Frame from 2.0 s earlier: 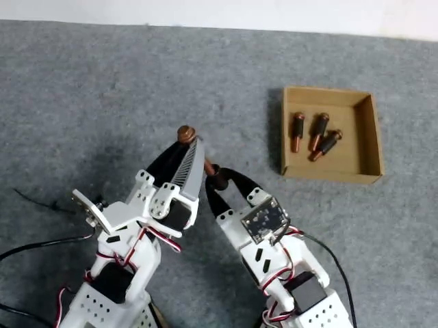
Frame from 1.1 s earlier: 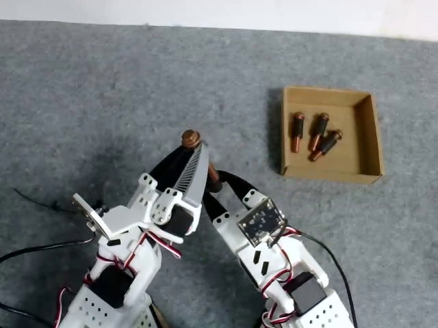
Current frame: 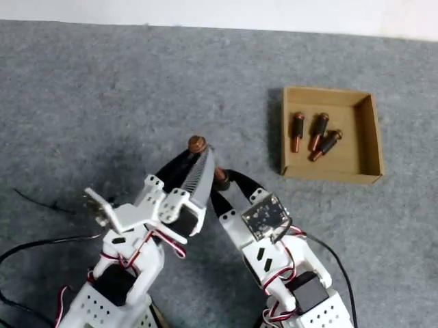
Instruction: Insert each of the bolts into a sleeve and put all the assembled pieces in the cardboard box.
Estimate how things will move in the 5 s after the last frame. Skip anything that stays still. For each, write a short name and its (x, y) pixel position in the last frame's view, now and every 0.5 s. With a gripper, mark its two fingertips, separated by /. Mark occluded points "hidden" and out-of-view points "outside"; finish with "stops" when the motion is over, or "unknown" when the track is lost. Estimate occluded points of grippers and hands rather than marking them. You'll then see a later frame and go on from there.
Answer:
copper bolt: (208, 160) (215, 167) (223, 174) (231, 176) (233, 174) (241, 169) (249, 163) (256, 159) (271, 157) (300, 156) (313, 142)
black sleeve: (221, 180) (223, 181) (226, 180) (232, 177) (233, 175) (241, 171) (249, 166) (256, 162) (271, 159) (299, 157) (313, 140)
left gripper: (198, 148)/(209, 146) (208, 156)/(220, 157) (217, 163)/(234, 170) (220, 164)/(253, 184) (212, 155)/(233, 168) (184, 147)/(199, 155) (156, 139)/(165, 143) (134, 132)/(138, 133) stops
right gripper: (212, 180)/(227, 171) (214, 180)/(230, 171) (218, 179)/(234, 171) (222, 176)/(239, 168) (224, 174)/(241, 167) (232, 168)/(249, 162) (239, 162)/(258, 157) (246, 157)/(265, 152) (261, 154)/(281, 150) (290, 152)/(310, 151) (304, 138)/(322, 138)

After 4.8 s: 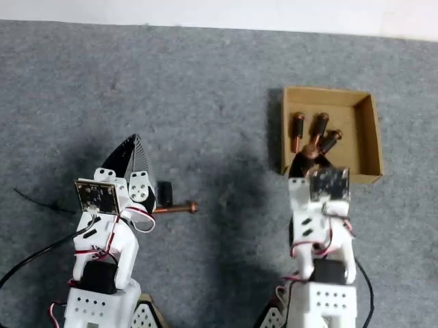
copper bolt: (309, 159) (319, 116) hidden hidden (306, 141) stops
black sleeve: (309, 159) (320, 113) hidden hidden (307, 141) stops
copper bolt with black sleeve: (319, 131) hidden hidden hidden (327, 135) stops
left gripper: (134, 135)/(138, 135) (134, 135)/(138, 135) (134, 135)/(138, 135) (134, 135)/(138, 135) (134, 135)/(138, 135) (134, 135)/(138, 135) (106, 133)/(110, 134) (117, 138)/(121, 139) (90, 144)/(93, 145) (84, 146)/(87, 147) (67, 149)/(71, 150)
right gripper: (299, 154)/(318, 154) (311, 113)/(328, 113) (301, 137)/(320, 139) (291, 130)/(320, 130) (257, 165)/(286, 157) (250, 185)/(277, 175) (249, 184)/(276, 174) (248, 183)/(276, 174) (239, 188)/(265, 177) (195, 208)/(218, 192) (174, 203)/(197, 190)

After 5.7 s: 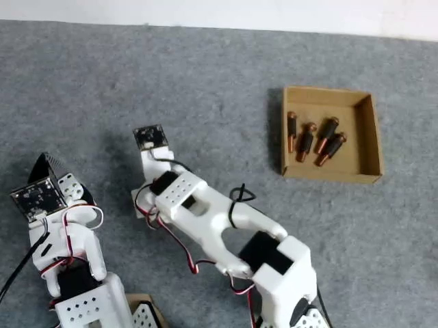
black sleeve: hidden hidden hidden hidden (295, 151) (292, 160) (288, 168) (286, 169) stops
left gripper: (44, 153)/(48, 154) (44, 153)/(48, 154) (45, 153)/(49, 154) (60, 153)/(65, 153) (113, 154)/(117, 155) (148, 170)/(153, 173) (172, 190)/(178, 196) (172, 205)/(177, 220) (172, 199)/(178, 219) (178, 201)/(182, 221) (181, 203)/(185, 220)
right gripper: (144, 197)/(169, 188) (157, 193)/(178, 188) (174, 174)/(190, 170) (241, 113)/(259, 109) (280, 141)/(296, 142) (285, 155)/(301, 156) (281, 164)/(297, 163) (279, 165)/(295, 164) stops

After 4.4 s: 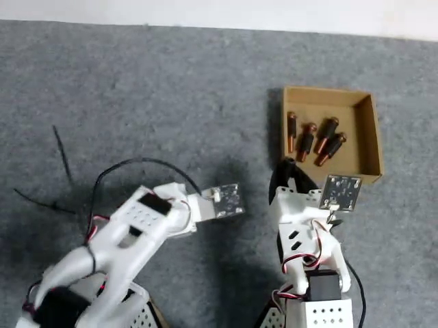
copper bolt: hidden hidden hidden hidden hidden hidden (154, 119) (172, 137) (192, 150) stops
black sleeve: (286, 169) (285, 170) (285, 172) (285, 172) (285, 172) (259, 167) (214, 167) (207, 176) (212, 174) (219, 169) (218, 170)
left gripper: (177, 201)/(181, 221) (181, 202)/(184, 220) (183, 204)/(186, 218) (182, 206)/(184, 214) (149, 161)/(156, 166) (136, 123)/(147, 125) (145, 119)/(159, 118) (161, 133)/(174, 129) (181, 145)/(194, 141) stops
right gripper: (279, 165)/(295, 164) (278, 166)/(294, 166) (278, 167)/(294, 167) (278, 167)/(294, 167) (278, 167)/(294, 167) (252, 165)/(267, 162) (206, 168)/(222, 159) (198, 176)/(213, 166) (203, 174)/(218, 164) (209, 170)/(224, 159) (209, 170)/(224, 160)

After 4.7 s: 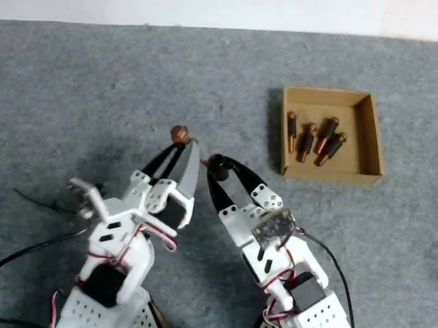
copper bolt: (193, 148) (197, 151) (200, 155) (203, 164) (206, 172) (211, 175) (216, 179) (217, 179) (217, 179) (247, 163) (281, 135)
black sleeve: (218, 167) (218, 172) (218, 176) (218, 178) (218, 180) (218, 180) (218, 180) (218, 180) (218, 180) (247, 164) (281, 135)
left gripper: (182, 143)/(194, 139) (185, 146)/(198, 143) (188, 150)/(201, 146) (191, 160)/(204, 156) (191, 166)/(212, 165) (186, 167)/(224, 170) (181, 167)/(236, 176) (158, 158)/(191, 159) (133, 146)/(142, 143) (124, 140)/(128, 141) (124, 139)/(128, 141)
right gripper: (209, 169)/(225, 159) (209, 171)/(223, 161) (208, 174)/(221, 164) (208, 177)/(221, 167) (208, 179)/(222, 168) (208, 179)/(223, 168) (208, 178)/(224, 168) (208, 178)/(224, 168) (208, 178)/(224, 168) (237, 162)/(256, 154) (273, 133)/(292, 129)

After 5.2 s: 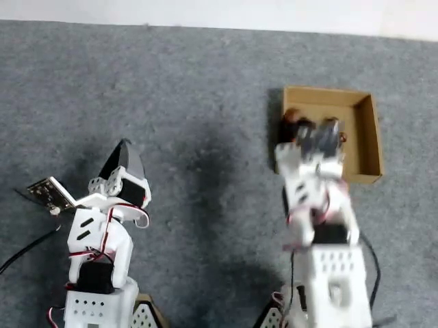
copper bolt: (291, 125) (310, 122) (326, 119) hidden hidden hidden hidden hidden (318, 128) stops
black sleeve: (291, 125) (311, 119) (327, 114) hidden hidden hidden hidden hidden (320, 122) stops
left gripper: (124, 139)/(128, 141) (124, 139)/(128, 141) (124, 139)/(128, 141) (124, 139)/(128, 141) (124, 139)/(128, 141) (124, 143)/(128, 145) (125, 163)/(130, 164) (126, 183)/(132, 184) (126, 203)/(131, 203) (124, 233)/(129, 234) (124, 233)/(129, 234)
right gripper: (283, 123)/(302, 120) (303, 118)/(321, 118) (317, 115)/(335, 117) (310, 119)/(331, 120) (303, 122)/(327, 122) (296, 129)/(322, 128) (288, 150)/(315, 148) (281, 170)/(308, 168) (273, 197)/(302, 193) (273, 230)/(299, 225) (273, 232)/(299, 227)

